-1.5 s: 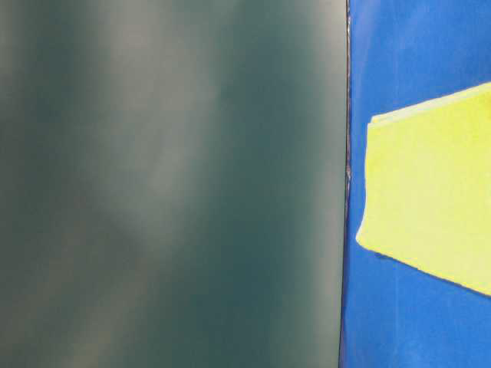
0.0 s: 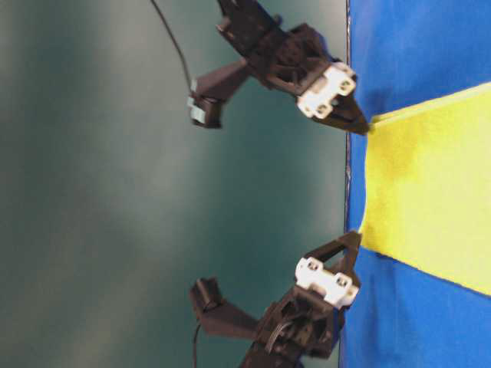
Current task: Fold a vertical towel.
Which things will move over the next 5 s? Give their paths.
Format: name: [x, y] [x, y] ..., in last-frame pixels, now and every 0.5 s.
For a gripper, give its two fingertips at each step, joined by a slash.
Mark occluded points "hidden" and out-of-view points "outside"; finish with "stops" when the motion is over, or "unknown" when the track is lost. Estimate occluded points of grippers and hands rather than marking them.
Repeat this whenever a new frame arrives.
yellow towel: [439, 186] [440, 185] [438, 183] [425, 177] [403, 170] [391, 166] [402, 164] [422, 162] [440, 161] stops
left gripper: [354, 232]/[360, 235] [366, 225]/[371, 228] [367, 221]/[371, 224] [346, 218]/[350, 221] [307, 217]/[311, 221] [291, 223]/[296, 227] [324, 228]/[335, 232] [376, 231]/[398, 235] [415, 236]/[447, 242] [389, 257]/[422, 273] outside
right gripper: [366, 129]/[367, 133] [371, 127]/[372, 132] [374, 124]/[373, 129] [359, 122]/[358, 127] [318, 119]/[316, 124] [293, 104]/[291, 109] [324, 91]/[322, 97] [378, 85]/[380, 91] [421, 77]/[427, 81] [402, 61]/[428, 50] outside

